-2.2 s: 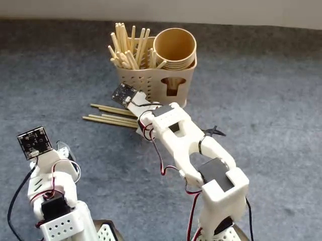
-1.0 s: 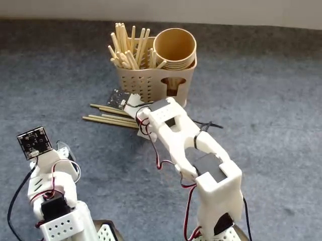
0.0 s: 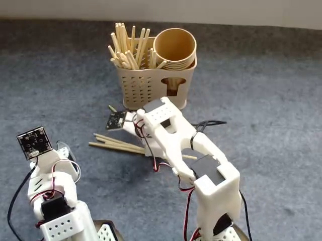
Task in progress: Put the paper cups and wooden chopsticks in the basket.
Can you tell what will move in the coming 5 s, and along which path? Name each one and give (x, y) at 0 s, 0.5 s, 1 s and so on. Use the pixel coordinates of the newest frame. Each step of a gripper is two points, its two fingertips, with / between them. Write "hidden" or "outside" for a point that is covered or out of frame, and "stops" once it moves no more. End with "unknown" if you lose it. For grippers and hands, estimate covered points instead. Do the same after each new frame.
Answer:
wooden chopstick: (143, 131) (143, 133) (143, 135) (142, 138) (141, 141) (139, 144) (136, 135) (133, 127) (128, 112) (123, 72) (133, 32)
wooden chopstick: (134, 151) (136, 155) (139, 159) (140, 162) stops
wooden chopstick: (151, 150) (153, 154) (156, 157) (158, 160) stops
wooden chopstick: (136, 147) (139, 149) (142, 151) (144, 153) stops
wooden chopstick: (139, 150) (142, 152) (144, 155) (146, 158) stops
right gripper: (152, 140)/(155, 137) (149, 140)/(152, 135) (145, 140)/(148, 134) (142, 140)/(146, 134) (142, 143)/(144, 139) (141, 147)/(143, 144) (137, 138)/(139, 135) (133, 129)/(135, 126) (127, 114)/(130, 112) (122, 75)/(126, 73) (128, 28)/(133, 26)

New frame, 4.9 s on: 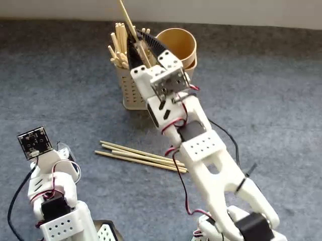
wooden chopstick: (134, 33) (129, 27) (136, 56) (138, 62) stops
left gripper: (61, 150)/(65, 149) (61, 150)/(65, 149) (61, 150)/(65, 149) (61, 150)/(65, 149) (61, 150)/(66, 149) (62, 147)/(66, 146) (62, 135)/(67, 134) (87, 137)/(91, 139) (109, 151)/(112, 158) (120, 154)/(123, 162) (126, 156)/(128, 164)
right gripper: (130, 32)/(135, 30) (119, 16)/(124, 14) (123, 19)/(134, 11) (130, 43)/(142, 34) (146, 89)/(156, 79) (170, 102)/(176, 98) (199, 94)/(202, 92) (205, 92)/(207, 91) (218, 93)/(220, 92) (222, 93)/(224, 92) (225, 92)/(227, 92)

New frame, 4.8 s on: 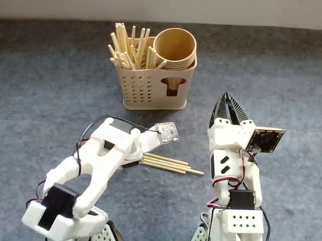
wooden chopstick: (139, 162) (139, 162) (139, 162) (139, 162) (138, 160) (137, 158) (135, 155) hidden hidden hidden hidden
left gripper: (127, 156)/(129, 164) (126, 157)/(127, 165) (112, 151)/(115, 160) (116, 152)/(119, 161) (123, 153)/(125, 160) (124, 153)/(126, 159) (126, 154)/(127, 158) (125, 136)/(126, 138) (121, 105)/(124, 107) (120, 74)/(124, 75) (124, 43)/(128, 44)

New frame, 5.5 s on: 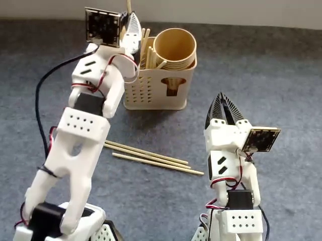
wooden chopstick: (130, 24) (135, 30) (139, 36) (142, 40) stops
wooden chopstick: (158, 164) (158, 164) (158, 164) (158, 164) (158, 164) (158, 164) (158, 164) (158, 163) (156, 155) (151, 145) (146, 137)
left gripper: (128, 13)/(133, 12) (131, 30)/(137, 31) (124, 54)/(135, 58) (118, 81)/(134, 88) (121, 119)/(134, 130) (134, 154)/(142, 168) (139, 155)/(146, 169) (146, 153)/(152, 165) (149, 151)/(152, 157) (146, 146)/(148, 149) (139, 139)/(142, 143)

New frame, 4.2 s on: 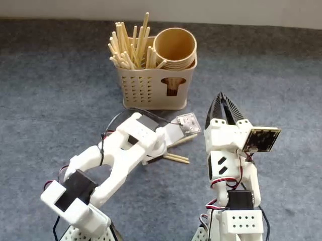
wooden chopstick: (142, 40) (142, 40) (142, 40) (142, 40) (142, 40) (142, 40) (142, 40) (141, 40) (137, 39) (133, 38) (135, 38)
wooden chopstick: (154, 151) (149, 142) (144, 133) (133, 120) (114, 100) (91, 83) (101, 51) (122, 16) (128, 11) (136, 30) (138, 49)
left gripper: (150, 150)/(151, 154) (143, 143)/(145, 147) (137, 137)/(139, 140) (126, 128)/(130, 130) (111, 108)/(116, 108) (97, 88)/(102, 88) (105, 52)/(111, 53) (120, 13)/(126, 14) (125, 6)/(131, 6) (128, 27)/(143, 28) (124, 33)/(142, 36)

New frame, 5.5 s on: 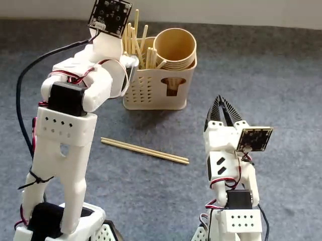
wooden chopstick: (144, 149) (144, 149) (144, 149) (144, 149) (145, 148) (145, 144) (143, 139) (138, 134) (136, 118) (134, 102) (129, 84)
wooden chopstick: (145, 152) (145, 152) (145, 152) (145, 152) (145, 151) (146, 147) (143, 142) (138, 136) (137, 120) (135, 104) (130, 86)
left gripper: (117, 53)/(135, 58) (120, 92)/(131, 103) (123, 121)/(129, 136) (129, 134)/(134, 148) (135, 140)/(138, 153) (138, 141)/(140, 149) (136, 139)/(137, 143) (130, 134)/(131, 138) (128, 121)/(130, 125) (126, 108)/(129, 111) (122, 93)/(126, 95)

